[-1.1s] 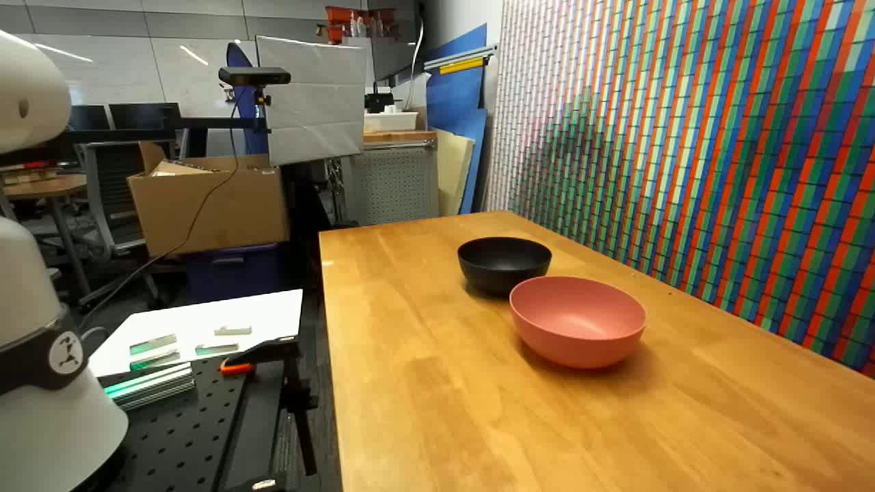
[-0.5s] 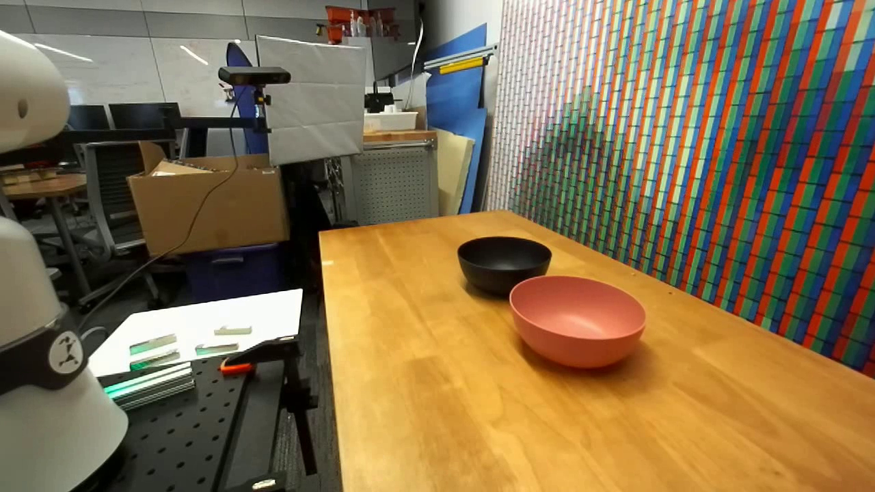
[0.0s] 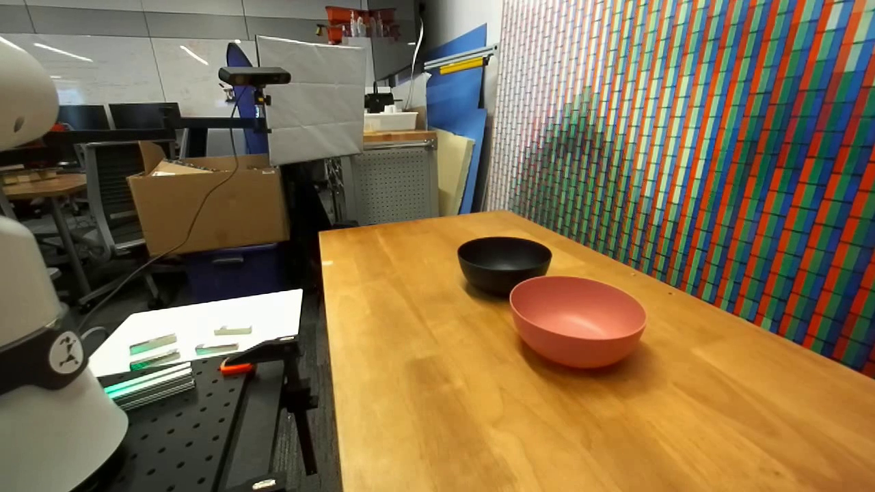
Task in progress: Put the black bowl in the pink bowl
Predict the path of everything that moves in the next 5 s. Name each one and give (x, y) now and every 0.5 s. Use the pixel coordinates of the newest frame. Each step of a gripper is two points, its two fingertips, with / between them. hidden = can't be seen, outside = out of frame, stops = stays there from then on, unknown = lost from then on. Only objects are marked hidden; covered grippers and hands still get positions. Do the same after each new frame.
black bowl: (505, 265) (505, 265) (505, 265) (505, 265) (505, 265) (500, 264) (498, 262) (506, 257) (520, 249) (545, 247) (571, 246)
gripper: outside (571, 87)/(518, 107) (547, 194)/(503, 194) (568, 232)/(523, 229) (566, 253)/(521, 248) (550, 274)/(527, 270) (542, 267)/(539, 266) (544, 259)/(541, 259) (562, 249)/(559, 249) (608, 206)/(605, 207) (643, 227)/(639, 227)

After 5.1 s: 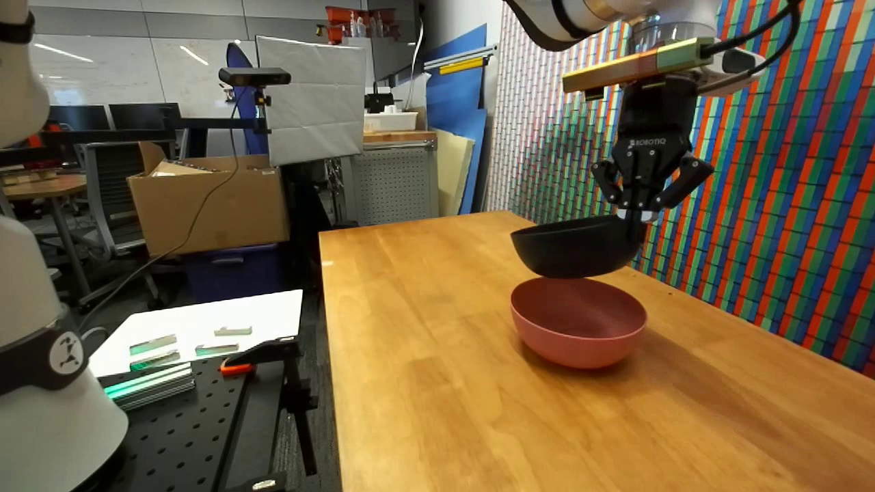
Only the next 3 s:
black bowl: (578, 246) (571, 269) (571, 289) (580, 306) (585, 316) stops
gripper: (638, 243)/(634, 242) (617, 278)/(613, 277) (633, 297)/(625, 294) (658, 296)/(607, 277) (659, 205)/(588, 195) (662, 104)/(583, 115) (688, 63)/(596, 86)

